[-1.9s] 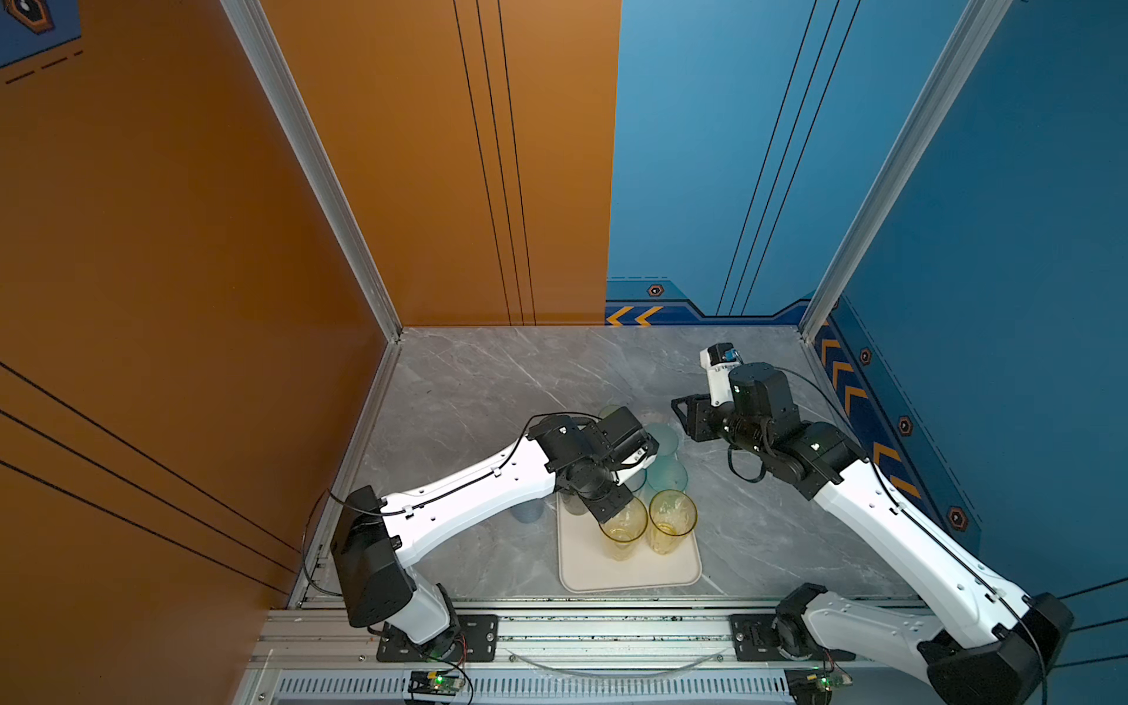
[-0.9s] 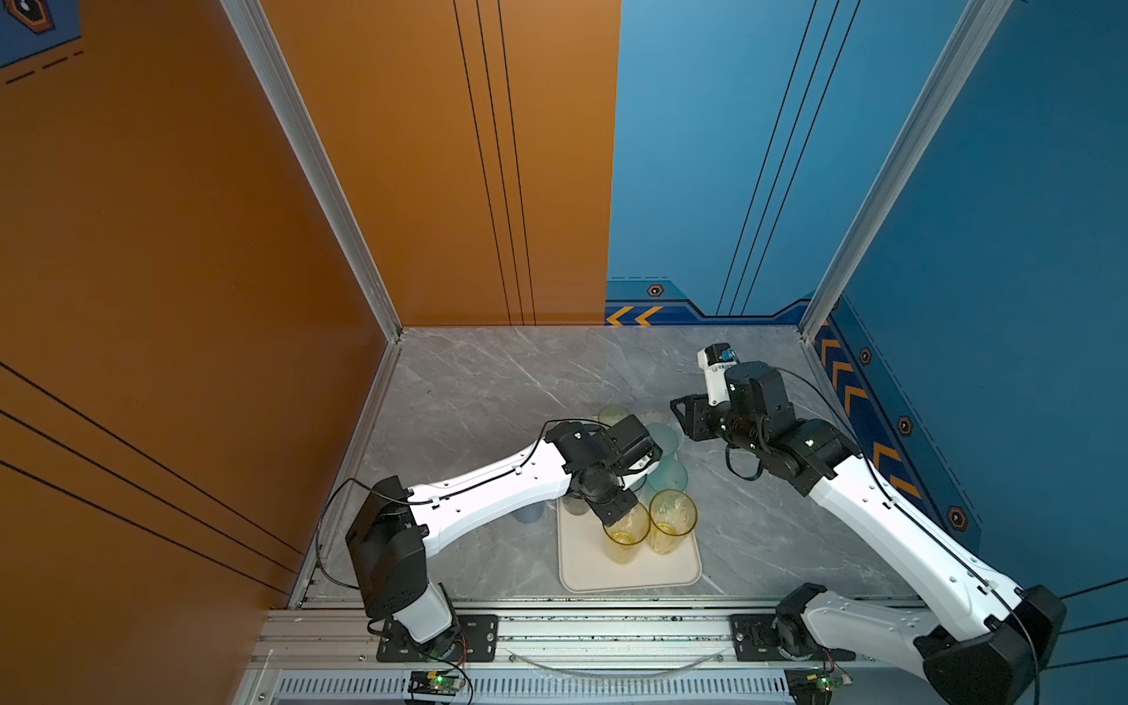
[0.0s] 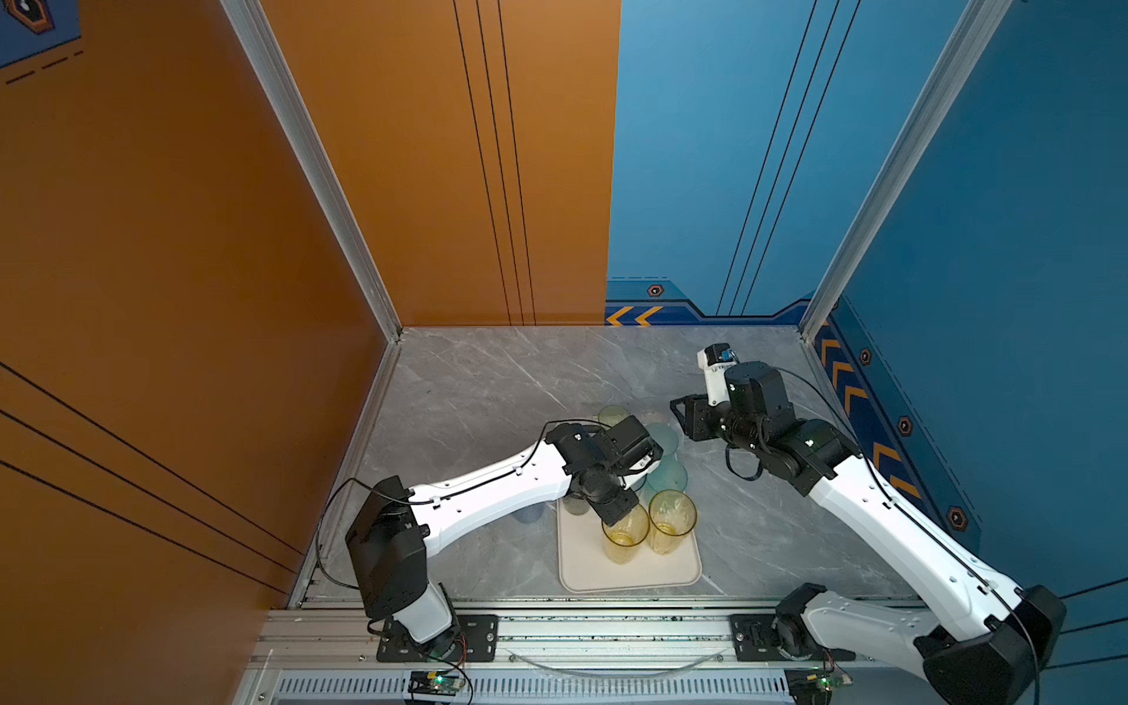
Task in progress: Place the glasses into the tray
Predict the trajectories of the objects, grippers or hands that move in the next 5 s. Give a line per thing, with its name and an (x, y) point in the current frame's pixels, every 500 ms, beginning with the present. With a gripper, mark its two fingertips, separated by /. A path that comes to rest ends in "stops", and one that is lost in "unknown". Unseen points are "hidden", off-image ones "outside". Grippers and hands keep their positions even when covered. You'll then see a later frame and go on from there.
robot's left gripper: (615, 502)/(620, 508) (614, 499)/(620, 506) (613, 495)/(618, 502) (597, 463)/(603, 468) (529, 427)/(537, 431) (494, 441)/(502, 442) (501, 462)/(507, 462) (497, 474)/(504, 474) stops
robot's right gripper: (674, 404)/(695, 401) (674, 404)/(695, 402) (673, 405)/(694, 402) (668, 408)/(689, 405) (662, 413)/(682, 409) (656, 413)/(676, 410) (653, 415)/(672, 412) stops

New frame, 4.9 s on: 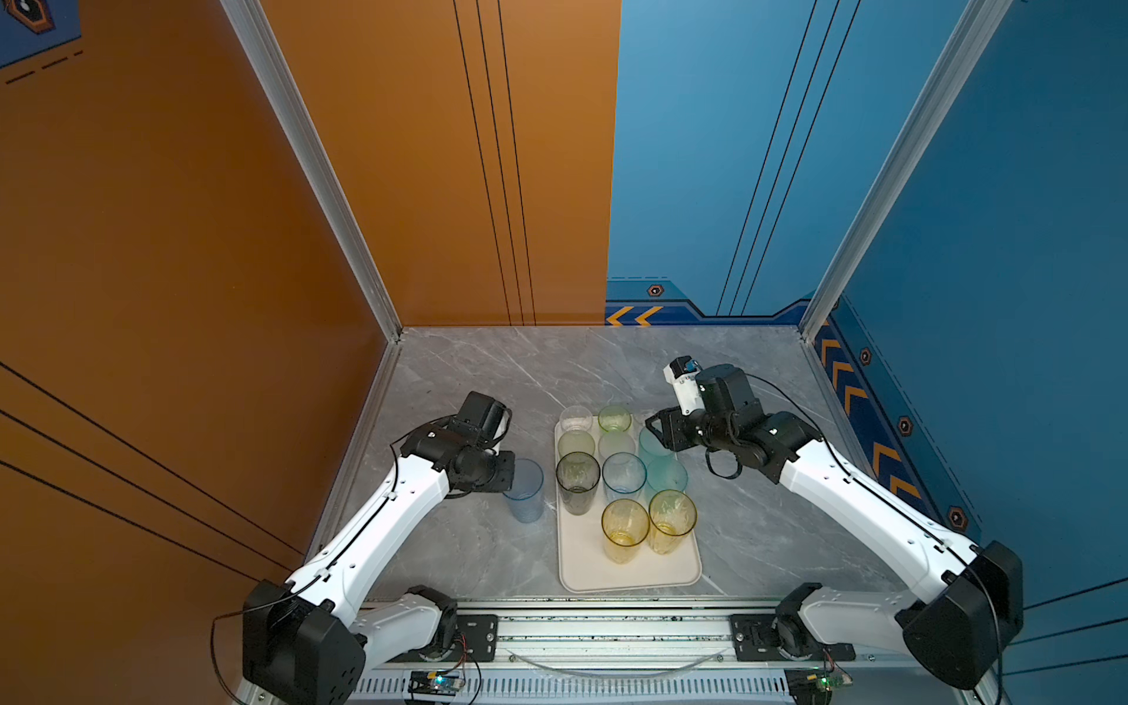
tall blue glass: (522, 490) (523, 490) (524, 490) (526, 490) (524, 490) (526, 496) (537, 509) (550, 523) (564, 529) (575, 527) (578, 529)
robot's left gripper: (497, 479)/(505, 479) (500, 482)/(508, 483) (504, 479)/(508, 479) (507, 479)/(510, 480) (505, 476)/(507, 476) (507, 481)/(510, 481) (510, 493)/(512, 494) (530, 509)/(532, 510) (546, 510)/(548, 512) (557, 508)/(559, 509) (561, 510)/(563, 511)

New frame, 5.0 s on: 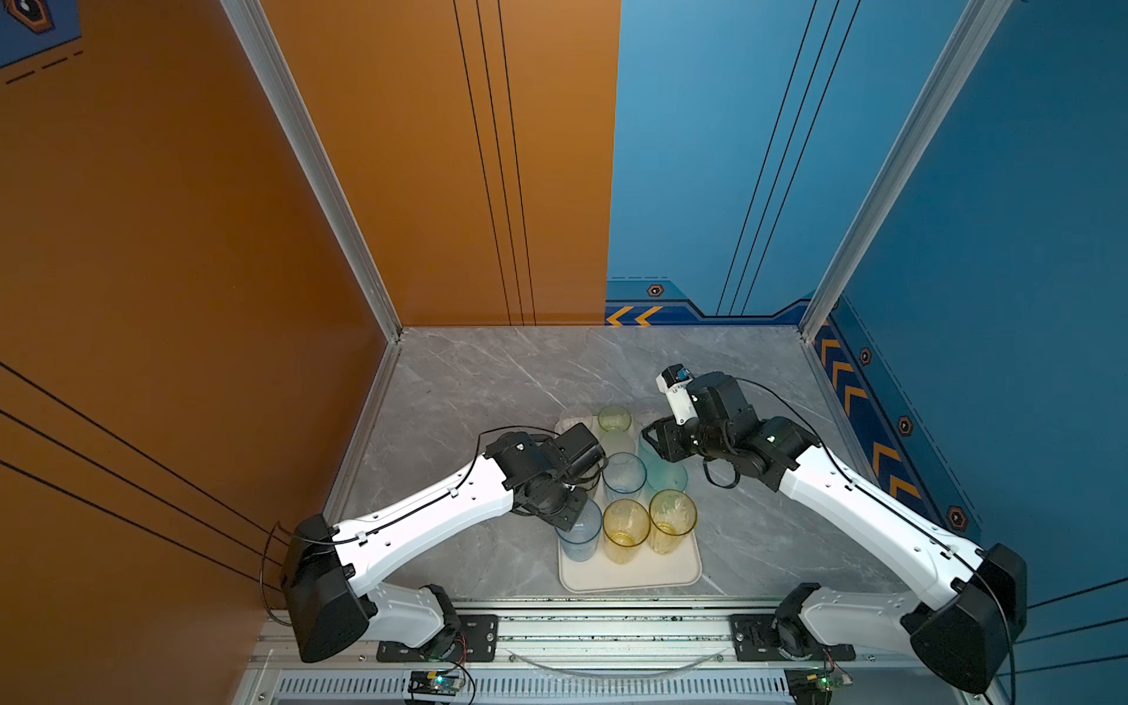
robot's left gripper: (561, 510)/(563, 511) (563, 511)/(566, 512) (563, 512)/(565, 514) (561, 512)/(566, 515) (558, 510)/(569, 517) (556, 508)/(569, 516) (553, 503)/(567, 512) (537, 467)/(553, 474) (489, 412)/(513, 415) (429, 441)/(474, 436) (440, 435)/(482, 432)
robot's right gripper: (645, 433)/(665, 427) (645, 433)/(665, 427) (646, 434)/(665, 427) (644, 436)/(663, 429) (644, 436)/(663, 429) (644, 436)/(663, 429) (643, 437)/(662, 430) (639, 433)/(660, 426) (641, 430)/(663, 423) (683, 423)/(711, 420) (723, 425)/(754, 428)

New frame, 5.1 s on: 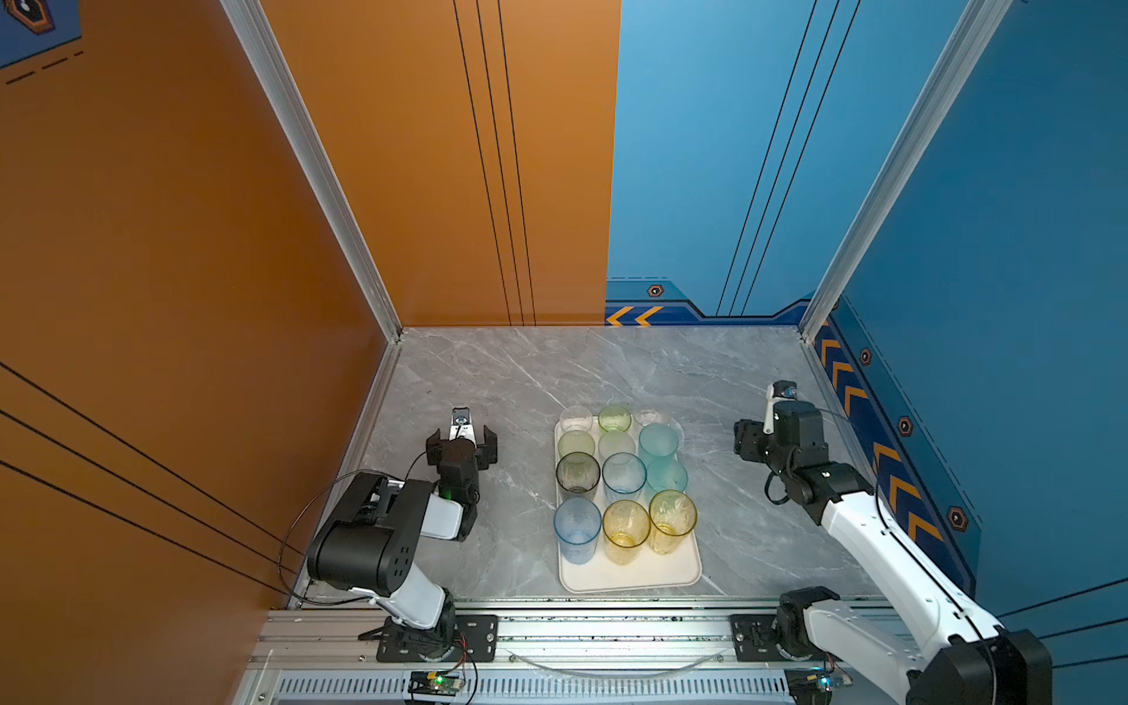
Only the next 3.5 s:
robot's right gripper: (738, 426)/(770, 431) (763, 439)/(796, 449) (752, 425)/(784, 433) (740, 415)/(784, 424) stops

